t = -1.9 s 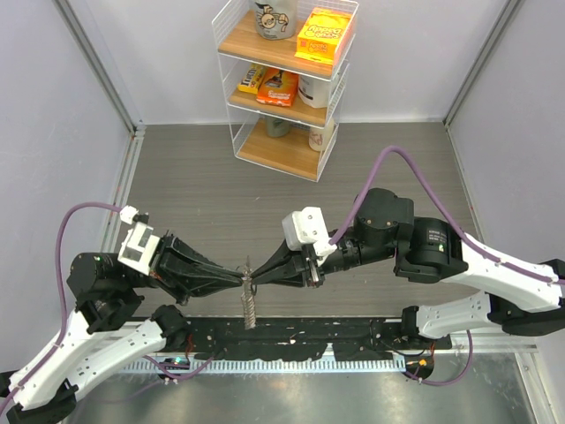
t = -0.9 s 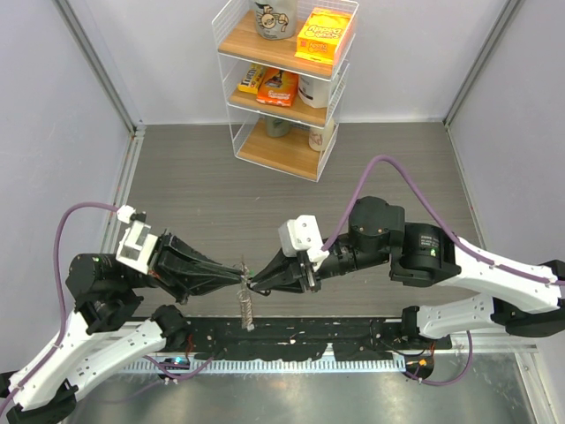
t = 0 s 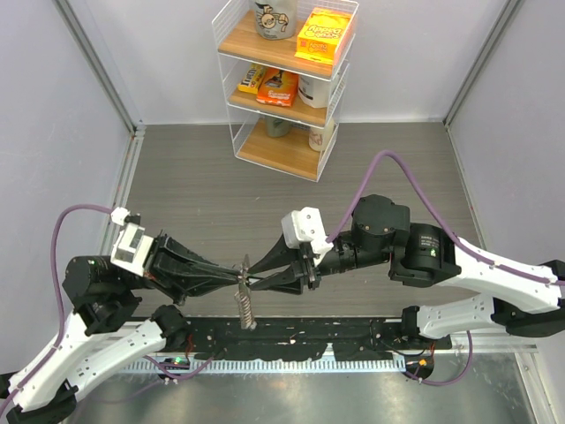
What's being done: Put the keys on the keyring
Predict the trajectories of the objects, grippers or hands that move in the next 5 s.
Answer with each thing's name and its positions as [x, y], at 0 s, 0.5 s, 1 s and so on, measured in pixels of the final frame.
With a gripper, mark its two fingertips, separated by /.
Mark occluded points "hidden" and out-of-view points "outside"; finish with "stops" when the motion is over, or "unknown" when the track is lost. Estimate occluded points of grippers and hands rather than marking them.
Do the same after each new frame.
large metal keyring plate: [244, 292] [242, 293] [241, 293] [245, 295] [259, 303] [262, 319] [254, 320] [252, 324] [252, 322] [248, 315] [245, 303]
key with black tag: [252, 325] [245, 326] [247, 327] [254, 325] hidden [264, 355] [256, 349] [261, 365] [256, 350] [258, 351] [249, 334]
key with black tag: [253, 280] [251, 280] [250, 279] hidden [279, 301] hidden hidden hidden hidden [245, 294] [248, 292]
key with green tag: hidden hidden hidden hidden hidden hidden hidden hidden [249, 310] [246, 289] [253, 287]
robot's left gripper: [238, 275]/[238, 275] [236, 275]/[236, 275] [236, 275]/[236, 275] [236, 274]/[236, 274] [238, 273]/[235, 288] [247, 286]/[244, 299] [248, 296]/[246, 306] [248, 299]/[246, 307] [247, 301]/[247, 301] [240, 294]/[240, 294] [237, 285]/[237, 285]
robot's right gripper: [250, 286]/[248, 272] [247, 285]/[245, 274] [243, 284]/[242, 273] [240, 280]/[240, 280] [257, 289]/[257, 289] [267, 315]/[267, 314] [258, 310]/[258, 309] [250, 302]/[250, 302] [250, 303]/[250, 302] [261, 303]/[257, 284] [269, 285]/[265, 263]

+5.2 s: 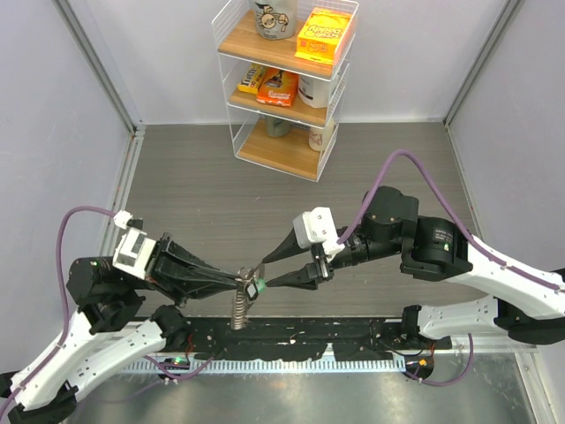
key with black tag: [245, 322] [248, 321] [255, 335] [255, 328] [254, 322] [254, 317] [252, 320] [249, 329] [248, 330] [250, 325] [259, 331]
key with black tag: [251, 290] [248, 285] [250, 285] [249, 285] [249, 285] [250, 282] [250, 282] [250, 284] [249, 284] [251, 284] [266, 293]
key with green tag: [260, 284] [249, 275] [247, 274] [248, 273] [248, 272] [244, 269] [242, 268] [241, 269] hidden hidden hidden
robot's right gripper: [267, 283]/[263, 262] [260, 276]/[257, 259] [252, 278]/[249, 265] [248, 280]/[246, 271] [247, 277]/[247, 277] [250, 289]/[246, 275] [250, 282]/[247, 264] [243, 279]/[240, 264] [238, 279]/[236, 268] [237, 277]/[237, 276] [251, 289]/[251, 289]

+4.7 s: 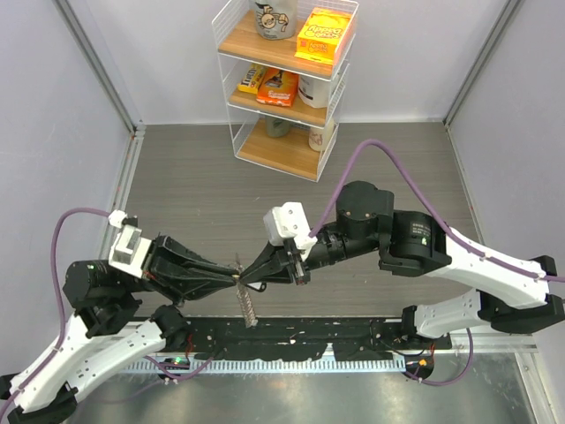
large metal keyring plate: [244, 292] [259, 309] [257, 314] [251, 314] [250, 314] [249, 310] [247, 303] [244, 302] [241, 300] stops
key with black tag: [253, 322] [264, 338] hidden [255, 340] [255, 342] [254, 339] [251, 331] [246, 338] [245, 329] stops
key with black tag: [255, 285] [276, 299] [275, 305] [269, 305] [268, 305] [264, 303] [259, 300] [258, 298] [257, 297] [256, 295] [252, 297]
robot's left gripper: [236, 272]/[235, 277] [247, 279]/[246, 286] [249, 293]/[248, 300] [247, 298]/[246, 305] [247, 301]/[247, 301] [241, 295]/[241, 295] [239, 291]/[239, 291] [238, 287]/[238, 287] [234, 288]/[234, 288] stops
robot's right gripper: [241, 280]/[240, 279] [260, 295]/[260, 295] [259, 301]/[259, 301] [253, 300]/[252, 299] [250, 301]/[250, 300] [255, 305]/[253, 292] [267, 294]/[262, 275] [256, 294]/[253, 282] [253, 291]/[250, 279] [245, 288]/[243, 282] [242, 290]/[242, 290]

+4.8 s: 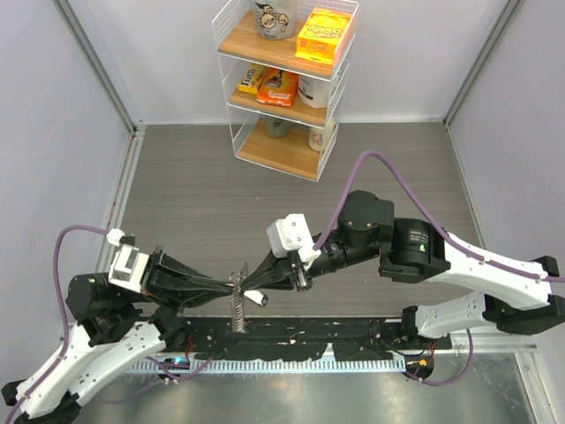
large metal keyring plate: [238, 298] [237, 299] [236, 299] [237, 296] [238, 297] [238, 299] [241, 298] [251, 284] [266, 248] [247, 212] [249, 221]
key with black tag: [245, 327] [240, 332] [237, 333] [247, 327] [244, 326] [246, 326] [238, 322] [246, 309] [270, 274] [239, 231] [228, 218]
key with black tag: [254, 296] [247, 300] [241, 303] [244, 302] [244, 301] [243, 303] [248, 302] [257, 288] [265, 255] [247, 214] [262, 234]
key with green tag: hidden hidden [247, 287] hidden hidden [254, 291] [259, 288] [272, 280] [281, 252] [261, 217] [276, 233]
robot's left gripper: [231, 287]/[231, 287] [229, 284]/[229, 284] [228, 283]/[228, 283] [230, 282]/[230, 282] [230, 280]/[230, 280] [232, 279]/[231, 281] [236, 268]/[235, 284] [234, 264]/[234, 280] [224, 262]/[225, 278] stops
robot's right gripper: [242, 287]/[242, 286] [243, 296]/[242, 294] [249, 290]/[247, 280] [239, 287]/[237, 276] [232, 281]/[231, 278] [233, 282]/[233, 281] [246, 285]/[245, 284] [257, 275]/[257, 274] [272, 240]/[272, 240] [251, 199]/[251, 199] [264, 221]/[264, 221]

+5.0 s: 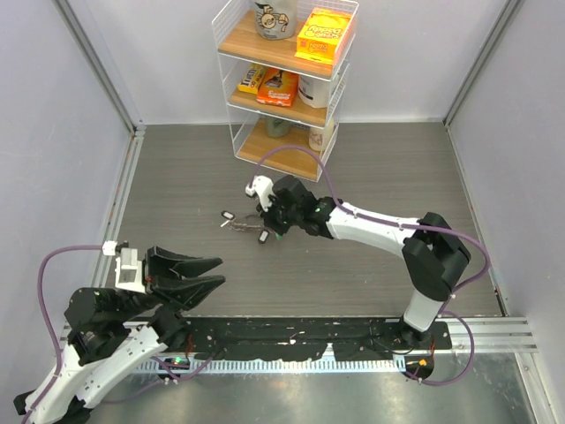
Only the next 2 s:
large metal keyring plate: [250, 223] [269, 232] [279, 234] [285, 234] [289, 234]
key with black tag: [227, 217] [234, 224] [248, 228] [254, 230] [254, 230]
key with black tag: [264, 236] [284, 243] [299, 245] [306, 246] [306, 246]
key with green tag: [277, 235] [298, 251] [311, 250] [316, 249] [316, 249]
robot's left gripper: [221, 261]/[223, 275] [226, 259]/[228, 273] [228, 254]/[232, 268] [223, 234]/[241, 260] [202, 222]/[228, 245]
robot's right gripper: [267, 225]/[267, 225] [293, 240]/[293, 239] [305, 241]/[317, 232] [303, 202]/[332, 186] [325, 178]/[360, 172]

